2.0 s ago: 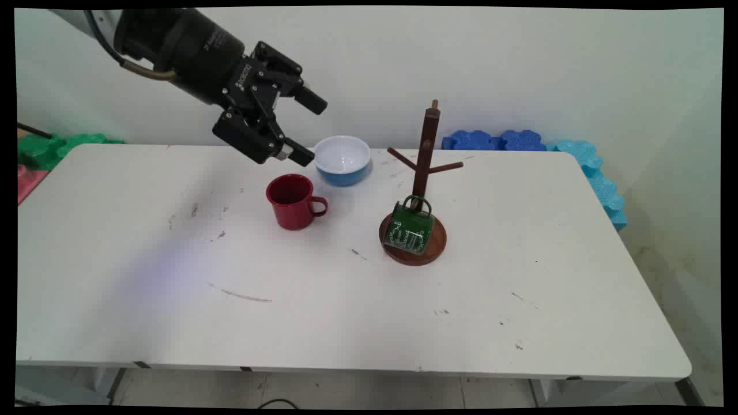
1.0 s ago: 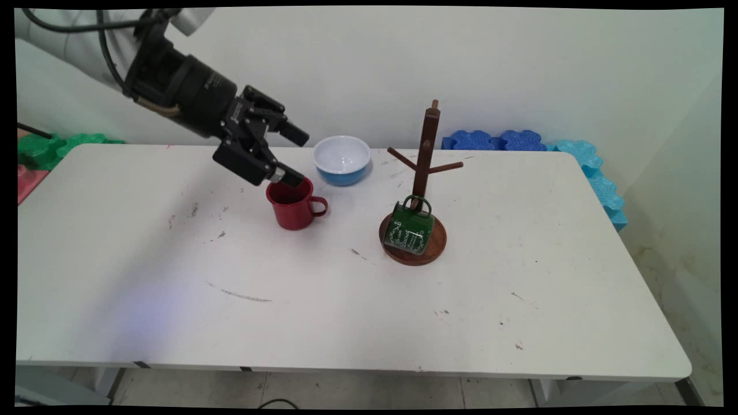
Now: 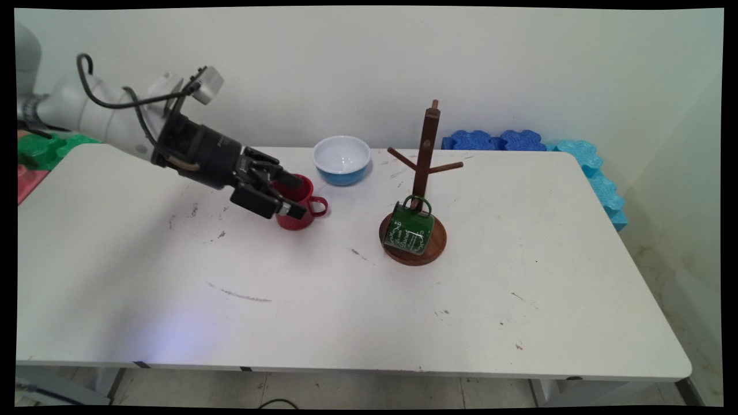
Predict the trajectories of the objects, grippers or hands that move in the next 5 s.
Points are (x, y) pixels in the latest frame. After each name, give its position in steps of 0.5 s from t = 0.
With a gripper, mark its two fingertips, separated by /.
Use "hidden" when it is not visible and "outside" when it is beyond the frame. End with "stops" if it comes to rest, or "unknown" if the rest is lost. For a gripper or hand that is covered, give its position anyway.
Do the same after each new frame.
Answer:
black two-finger gripper: (303, 214)/(300, 184) (323, 223)/(318, 198) (346, 230)/(339, 208) (365, 236)/(357, 214) (380, 243)/(373, 221) (393, 246)/(386, 225) (401, 246)/(396, 228) (409, 242)/(403, 229) (413, 239)/(408, 230) stops

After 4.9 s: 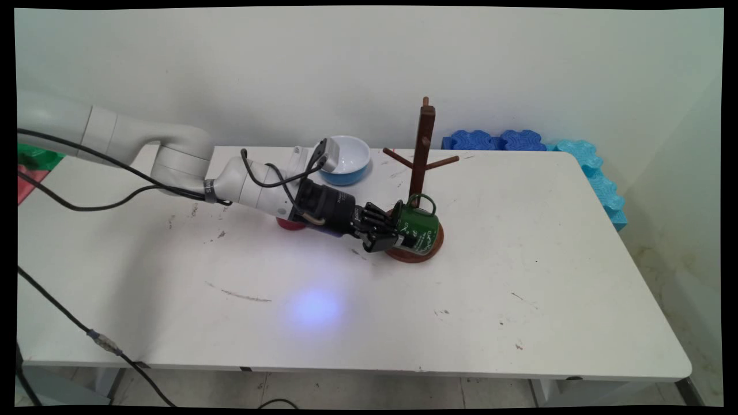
green mug: (415, 227) (413, 226) (408, 227) (397, 231) (373, 230) (341, 224) (315, 222) (300, 225) (292, 230) (285, 236) (280, 243)
black two-finger gripper: (416, 243)/(412, 234) (413, 243)/(408, 234) (407, 245)/(402, 236) (392, 250)/(389, 240) (368, 251)/(366, 240) (334, 245)/(333, 235) (307, 243)/(307, 234) (292, 246)/(292, 237) (284, 250)/(284, 241) (277, 255)/(277, 246) (270, 261)/(272, 251)

